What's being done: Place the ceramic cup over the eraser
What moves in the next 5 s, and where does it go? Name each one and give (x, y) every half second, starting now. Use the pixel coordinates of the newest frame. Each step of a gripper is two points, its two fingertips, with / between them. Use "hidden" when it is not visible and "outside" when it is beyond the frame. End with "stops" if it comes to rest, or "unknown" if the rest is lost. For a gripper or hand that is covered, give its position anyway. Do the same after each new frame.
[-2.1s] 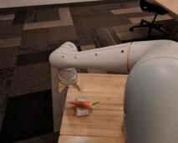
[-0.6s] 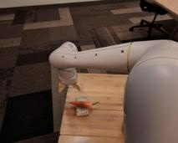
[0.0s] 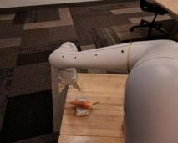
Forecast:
robot's right gripper: (62, 94)/(80, 92) (62, 94)/(80, 92) (62, 94)/(80, 92) (62, 94)/(80, 92) (62, 94)/(80, 92) (62, 94)/(80, 92) (66, 92)/(84, 90) (81, 89)/(98, 88) (89, 86)/(106, 85) (93, 84)/(110, 84) (107, 82)/(124, 83)

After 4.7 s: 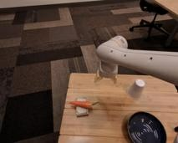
white cup: (137, 89) (137, 89) (137, 89) (137, 89) (137, 89) (137, 89) (137, 88) (137, 88) (144, 85) (149, 83) (166, 89)
robot's right gripper: (98, 83)/(114, 83) (111, 81)/(128, 82) (111, 81)/(128, 82) (123, 80)/(140, 82) (131, 82)/(150, 85) (131, 83)/(148, 85) (130, 84)/(147, 85) (137, 83)/(138, 83) (149, 78)/(150, 79) (151, 78)/(152, 78) (165, 79)/(167, 80)

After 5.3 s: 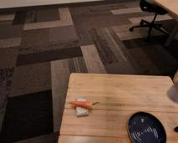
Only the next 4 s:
white cup: (176, 92) hidden hidden hidden (176, 123) (176, 125) (176, 128) stops

